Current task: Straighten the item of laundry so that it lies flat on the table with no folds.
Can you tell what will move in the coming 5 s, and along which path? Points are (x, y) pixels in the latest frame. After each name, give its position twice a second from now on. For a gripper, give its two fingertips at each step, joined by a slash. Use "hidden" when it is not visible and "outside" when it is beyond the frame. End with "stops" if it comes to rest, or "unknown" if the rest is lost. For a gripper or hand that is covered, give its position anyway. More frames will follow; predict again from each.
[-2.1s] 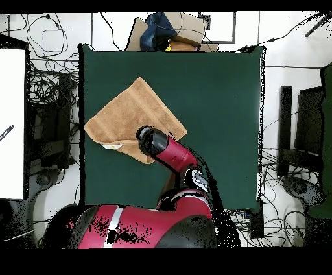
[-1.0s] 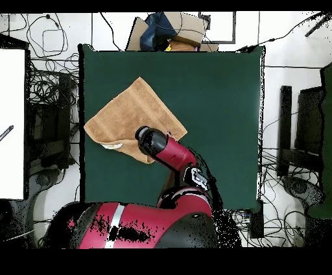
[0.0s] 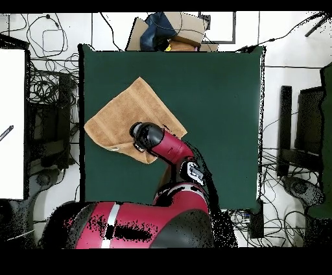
gripper: (145, 143)/(145, 143) (145, 144)/(145, 144) (143, 140)/(143, 140) (141, 139)/(141, 139) (138, 144)/(138, 144) (137, 147)/(137, 147) (138, 146)/(138, 146) (137, 143)/(137, 143) (137, 143)/(137, 143) (137, 141)/(137, 141) (136, 137)/(136, 137)

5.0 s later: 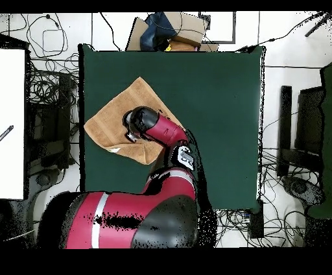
gripper: (136, 136)/(136, 136) (133, 135)/(133, 135) (135, 135)/(135, 135) (137, 136)/(137, 136) (135, 135)/(135, 135) (132, 136)/(132, 136) (125, 142)/(125, 142) (118, 145)/(118, 145) (119, 145)/(119, 145) (120, 146)/(120, 146) (121, 142)/(121, 142)

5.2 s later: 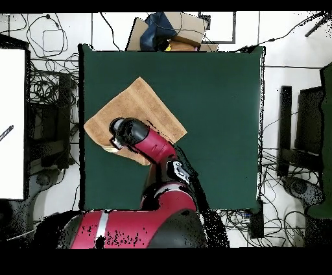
gripper: (121, 140)/(121, 140) (124, 143)/(124, 143) (123, 146)/(123, 146) (122, 145)/(122, 145) (124, 146)/(124, 146) (124, 147)/(124, 147) (130, 160)/(130, 160) (126, 174)/(126, 174) (127, 180)/(127, 180) (131, 179)/(131, 179) (129, 176)/(129, 176)

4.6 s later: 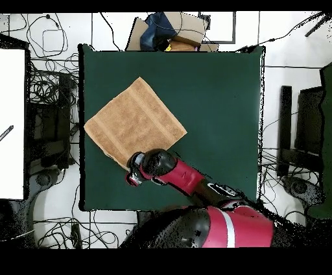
gripper: (131, 179)/(131, 179) (129, 177)/(129, 177) (130, 175)/(130, 175) (133, 171)/(133, 171) (139, 165)/(139, 165) (143, 159)/(143, 159) (140, 163)/(140, 163) (136, 163)/(136, 163) stops

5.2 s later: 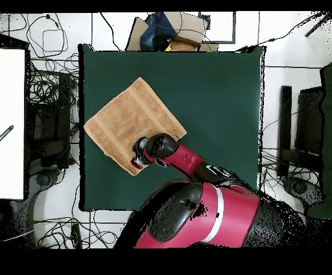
gripper: (135, 163)/(135, 163) (134, 162)/(134, 162) (131, 159)/(131, 159) (131, 154)/(131, 154) (130, 150)/(130, 150) (126, 147)/(126, 147) (128, 148)/(128, 148) (126, 152)/(126, 152) (123, 151)/(123, 151) (123, 150)/(123, 150) (121, 157)/(121, 157)

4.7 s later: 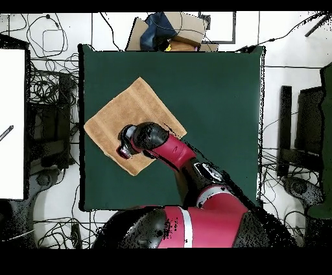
gripper: (123, 152)/(123, 152) (120, 161)/(120, 161) (117, 168)/(117, 168) (117, 173)/(117, 173) (122, 176)/(122, 176) (123, 173)/(123, 173) (124, 175)/(124, 175) (131, 179)/(131, 179) (130, 185)/(130, 185) (128, 188)/(128, 188) (132, 185)/(132, 185)

